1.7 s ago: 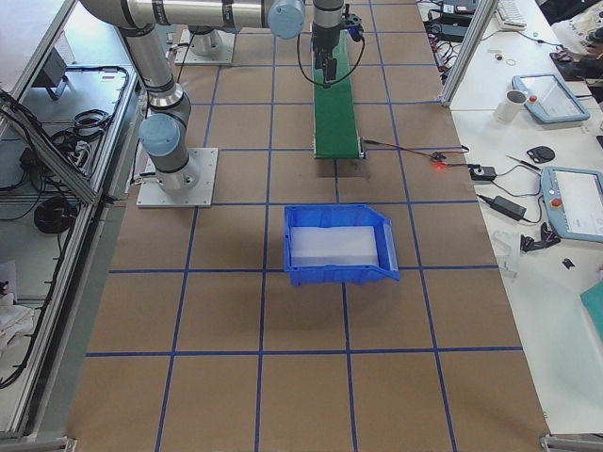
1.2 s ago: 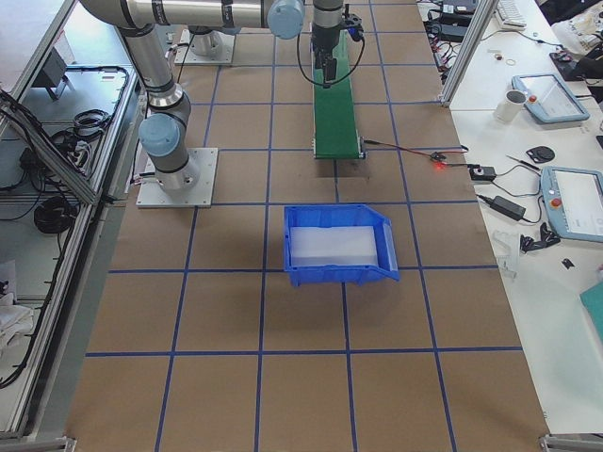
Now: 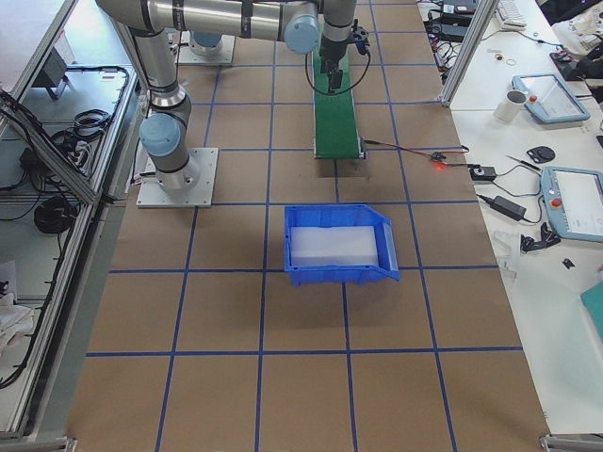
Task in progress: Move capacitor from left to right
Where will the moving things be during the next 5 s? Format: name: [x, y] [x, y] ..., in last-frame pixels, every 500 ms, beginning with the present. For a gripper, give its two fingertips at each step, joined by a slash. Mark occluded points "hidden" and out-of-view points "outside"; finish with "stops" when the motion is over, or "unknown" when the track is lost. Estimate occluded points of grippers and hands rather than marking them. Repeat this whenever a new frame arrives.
right gripper: [333, 94]/[333, 89] [337, 102]/[337, 98] [341, 110]/[341, 106] [346, 115]/[346, 110] [348, 118]/[348, 113] [348, 120]/[348, 115] [349, 121]/[349, 117] [349, 122]/[349, 117] [347, 122]/[347, 117] stops
left gripper: outside outside [321, 13]/[321, 10] [321, 22]/[321, 19] [323, 27]/[323, 25] [328, 29]/[328, 26] [331, 31]/[331, 28] [327, 19]/[327, 16] outside outside outside

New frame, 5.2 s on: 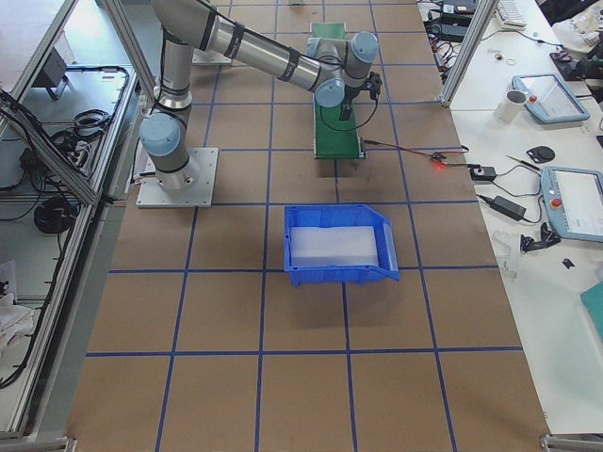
small black capacitor: hidden hidden hidden hidden hidden hidden [339, 120] [340, 123] [342, 128] [344, 143] [344, 174]
right gripper: [343, 121]/[343, 116] [342, 121]/[342, 116] [342, 121]/[342, 116] [343, 121]/[343, 116] [344, 121]/[344, 116] [342, 122]/[342, 117] [341, 124]/[341, 119] [341, 127]/[341, 122] [342, 132]/[342, 127] [344, 146]/[344, 141] [344, 177]/[344, 172]

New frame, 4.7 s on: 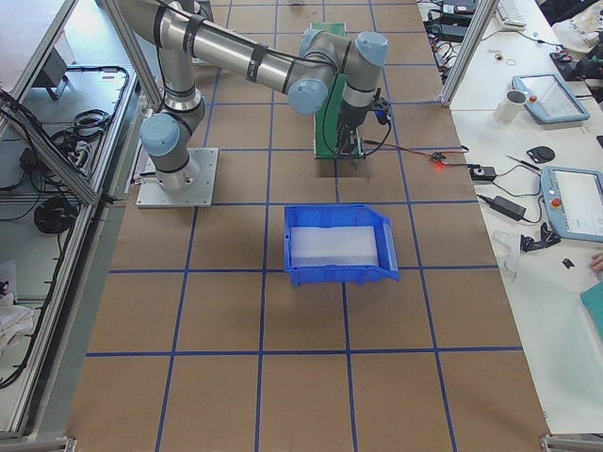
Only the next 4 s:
small black capacitor: [346, 151] [343, 192] [343, 218] [347, 228] [350, 238] [344, 243] stops
right gripper: [346, 153]/[346, 149] [343, 195]/[343, 190] [343, 221]/[343, 216] [346, 232]/[346, 226] [350, 242]/[350, 237] [347, 251]/[347, 244] [344, 222]/[344, 215] [341, 182]/[341, 177] [335, 128]/[335, 123]

